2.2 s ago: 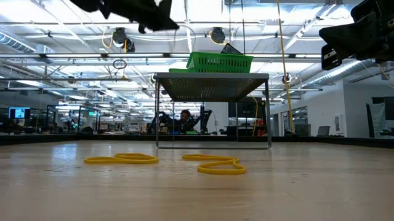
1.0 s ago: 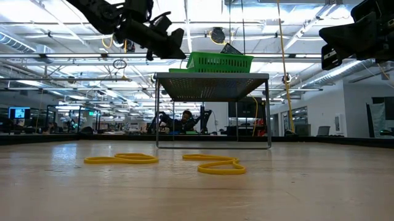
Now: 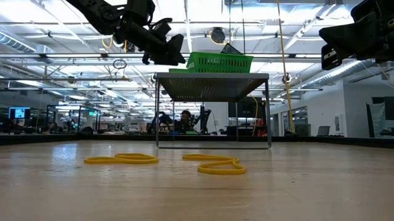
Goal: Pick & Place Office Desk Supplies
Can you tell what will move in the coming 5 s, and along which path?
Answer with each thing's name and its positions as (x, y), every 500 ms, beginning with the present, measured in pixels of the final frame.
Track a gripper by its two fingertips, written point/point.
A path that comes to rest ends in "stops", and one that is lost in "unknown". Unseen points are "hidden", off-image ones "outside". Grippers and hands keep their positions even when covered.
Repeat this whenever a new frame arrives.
yellow rubber band: (122, 159) (122, 159) (122, 159) (122, 159) (122, 159) (122, 159) (122, 159) (122, 160) (129, 156) (130, 151) (124, 152)
robot's left gripper: (178, 64)/(185, 62) (188, 26)/(193, 23) (178, 23)/(171, 14) (163, 68)/(143, 60) (166, 133)/(145, 133) (155, 140)/(142, 144) (149, 141)/(134, 146) (136, 172)/(118, 183) (129, 177)/(124, 180) (137, 173)/(137, 173) (158, 102)/(158, 102)

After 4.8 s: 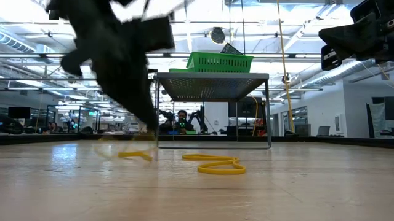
yellow rubber band: (128, 148) (118, 158) (118, 158) (121, 158) (123, 158) (124, 157) (164, 96) (173, 25) (185, 26) (185, 44) (186, 64)
robot's left gripper: (155, 130)/(155, 131) (155, 95)/(154, 94) (162, 126)/(152, 125) (152, 158)/(134, 166) (136, 171)/(127, 177) (143, 162)/(143, 162) (170, 83)/(170, 83) (181, 4)/(181, 4) (189, 11)/(189, 11) (182, 32)/(182, 32) (187, 57)/(187, 57)

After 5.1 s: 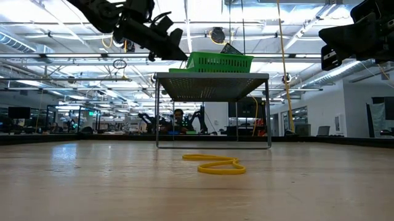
robot's left gripper: (187, 58)/(188, 58) (185, 58)/(187, 57) (190, 40)/(196, 38) outside (215, 38)/(212, 29) (212, 126)/(207, 132) (210, 158)/(206, 165) (205, 166)/(204, 167) (209, 155)/(209, 155) (210, 132)/(210, 132) (228, 117)/(228, 115)

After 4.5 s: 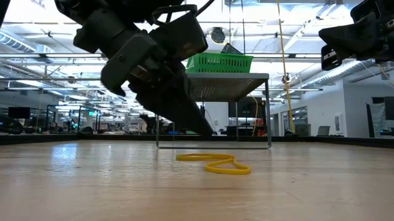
yellow rubber band: (215, 164) (215, 164) (215, 164) (215, 164) (218, 144) (220, 114) hidden (183, 23) (183, 59) (187, 68) (179, 58)
robot's left gripper: (210, 132)/(210, 132) (228, 117)/(228, 115) (223, 142)/(222, 145) (220, 163)/(219, 167) (215, 165)/(215, 165) (218, 41)/(218, 41) outside (185, 15)/(185, 15) (187, 50)/(187, 50) (185, 60)/(188, 59) (176, 46)/(183, 41)

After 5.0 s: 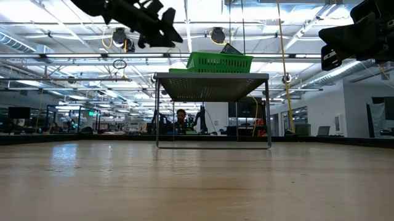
yellow rubber band: (179, 58) (172, 68) (167, 79) (168, 89) (171, 93) (170, 91) (169, 87) (172, 69) (183, 56) (190, 61) hidden
robot's left gripper: (176, 46)/(183, 41) (178, 41)/(185, 37) (157, 68)/(162, 68) (158, 81)/(162, 81) (163, 93)/(168, 94) (163, 88)/(167, 89) (166, 88)/(166, 88) (165, 62)/(166, 62) (177, 47)/(177, 46) (188, 54)/(188, 54) (184, 60)/(190, 56)

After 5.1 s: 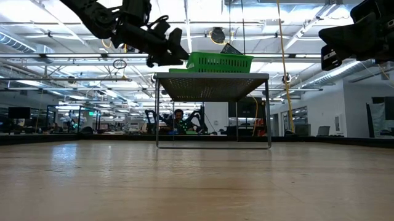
robot's left gripper: (183, 62)/(191, 58) (180, 70)/(189, 62) (182, 66)/(190, 54) outside (121, 18)/(116, 3) (113, 11)/outside (88, 7)/outside (87, 15)/outside (91, 31)/(70, 16) (92, 49)/(71, 39) (91, 50)/(71, 41)

